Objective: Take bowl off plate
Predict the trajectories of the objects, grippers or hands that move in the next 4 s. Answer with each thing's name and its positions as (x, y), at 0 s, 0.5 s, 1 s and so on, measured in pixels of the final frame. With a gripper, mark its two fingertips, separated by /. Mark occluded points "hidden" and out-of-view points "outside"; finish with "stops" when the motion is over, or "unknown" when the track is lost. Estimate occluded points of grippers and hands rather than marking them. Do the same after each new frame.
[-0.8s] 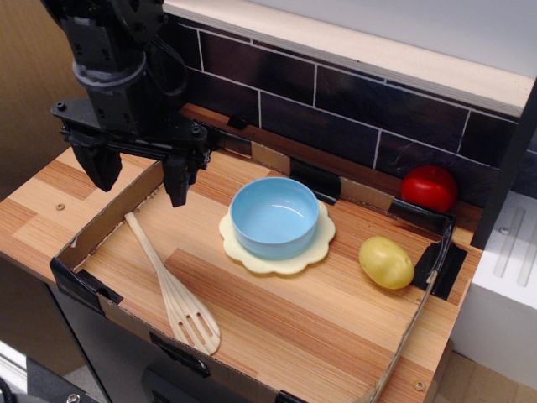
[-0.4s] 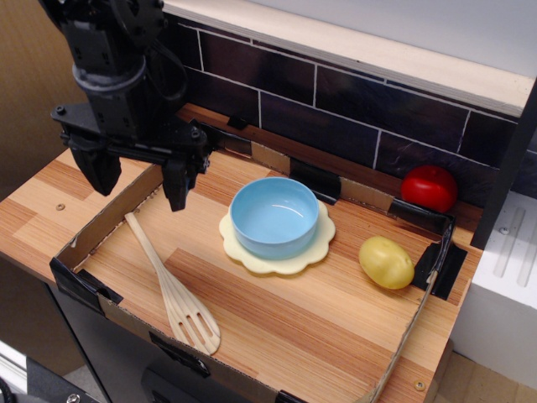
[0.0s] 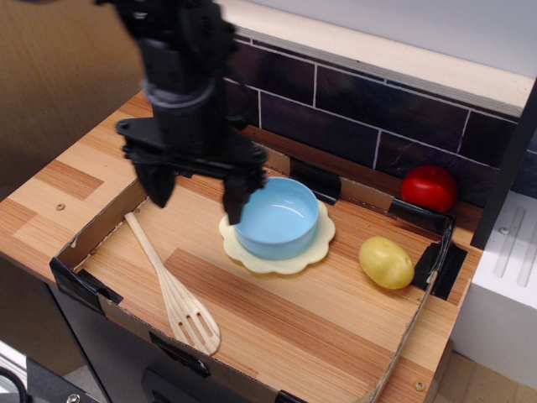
light blue bowl: (274, 217) (274, 217) (274, 217) (280, 216) (284, 217) (285, 243) (297, 312) (298, 320) (300, 327)
black robot gripper: (160, 207)/(233, 223) (188, 196)/(257, 205) (203, 208)/(263, 217) (222, 217)/(258, 223) (231, 222)/(247, 224) (227, 243)/(243, 246) (230, 295)/(256, 303) (219, 284)/(267, 301) (207, 273)/(278, 300)

